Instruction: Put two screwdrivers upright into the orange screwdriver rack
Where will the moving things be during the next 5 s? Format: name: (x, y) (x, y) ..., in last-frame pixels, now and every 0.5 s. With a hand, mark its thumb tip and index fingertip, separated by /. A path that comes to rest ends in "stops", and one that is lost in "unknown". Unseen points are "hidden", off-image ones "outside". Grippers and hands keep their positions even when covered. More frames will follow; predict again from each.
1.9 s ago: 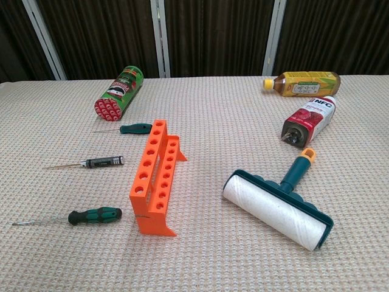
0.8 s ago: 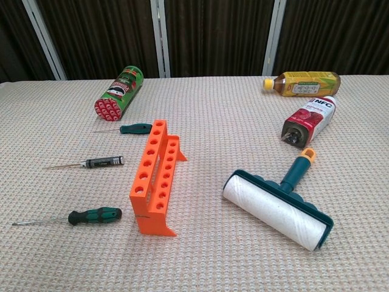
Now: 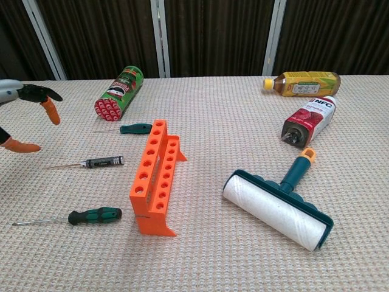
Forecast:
black and silver screwdriver: (86, 164) (86, 164) (86, 164) (86, 164) (87, 163) (91, 146) (111, 94) (136, 57) (151, 69) (154, 77) (157, 72)
robot hand with orange fingertips: (40, 148)/(57, 123) (94, 157)/(105, 142) (106, 168)/(114, 156) (111, 162)/(117, 156) (113, 162)/(119, 155) (115, 137)/(120, 131) (117, 69)/(124, 62) (131, 19)/(140, 12) (148, 33)/(156, 27) (153, 43)/(160, 36) (155, 38)/(163, 31)

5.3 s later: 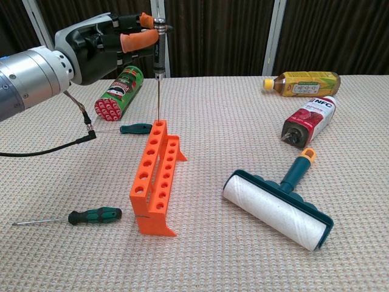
black and silver screwdriver: (159, 69) (157, 84) (157, 102) (157, 116) (158, 118) (158, 120) (154, 121) (153, 122) (155, 122) stops
robot hand with orange fingertips: (157, 35)/(164, 29) (156, 49)/(163, 43) (155, 69)/(162, 62) (155, 86)/(162, 79) (156, 89)/(163, 81) (157, 90)/(163, 83) (158, 95)/(163, 87) (158, 97)/(163, 90) (160, 99)/(165, 92) (158, 96)/(162, 91) (157, 94)/(164, 86)

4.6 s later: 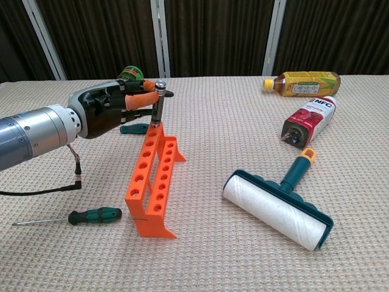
robot hand with orange fingertips: (157, 96)/(162, 91) (157, 94)/(165, 85) (152, 90)/(166, 78) (140, 79)/(160, 64) (151, 89)/(168, 52) (156, 91)/(176, 57) (167, 104)/(185, 79) (176, 107)/(193, 103) (174, 98)/(187, 112) (165, 92)/(182, 108) (164, 88)/(183, 96)

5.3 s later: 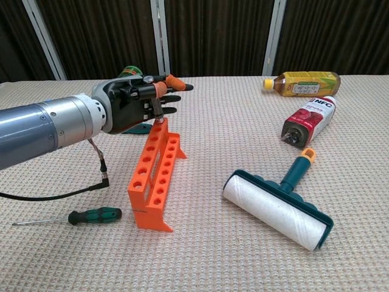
robot hand with orange fingertips: (164, 86)/(184, 88) (157, 84)/(179, 86) (158, 84)/(180, 86) (154, 78)/(175, 80) (151, 75)/(171, 77) (154, 74)/(174, 77) (166, 77)/(185, 80) (165, 86)/(187, 89) (157, 80)/(180, 81) (163, 81)/(172, 59) (117, 38)/(138, 13)

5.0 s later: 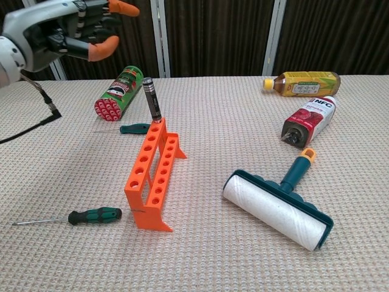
large green and black screwdriver: (70, 218) (70, 218) (70, 218) (70, 218) (72, 216) (72, 218) (71, 220) (70, 220) (72, 214) (81, 172) (95, 130)
robot hand with orange fingertips: (117, 38)/(138, 13) (65, 113)/(79, 88) (46, 183)/(67, 151) (72, 212)/(89, 185) (92, 215)/(105, 200) (99, 217)/(112, 204) (97, 221)/(111, 203) (94, 224)/(106, 207) (96, 217)/(106, 203) (94, 167)/(102, 149) (95, 112)/(109, 94)

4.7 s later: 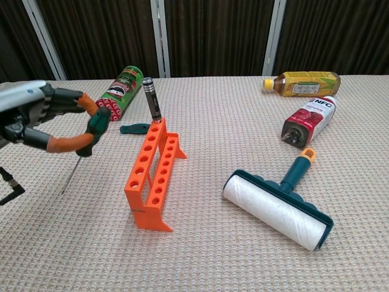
large green and black screwdriver: (86, 148) (102, 119) (111, 94) (124, 93) (133, 101) (137, 105) (141, 114) (141, 134) (140, 145) (135, 152) (134, 159)
robot hand with orange fingertips: (92, 137)/(99, 117) (97, 95)/(116, 79) (102, 67)/(122, 53) (118, 69)/(134, 55) (129, 77)/(144, 64) (134, 80)/(149, 67) (138, 89)/(152, 76) (140, 112)/(151, 96) (137, 126)/(148, 109) (129, 133)/(143, 117) (126, 141)/(140, 124)

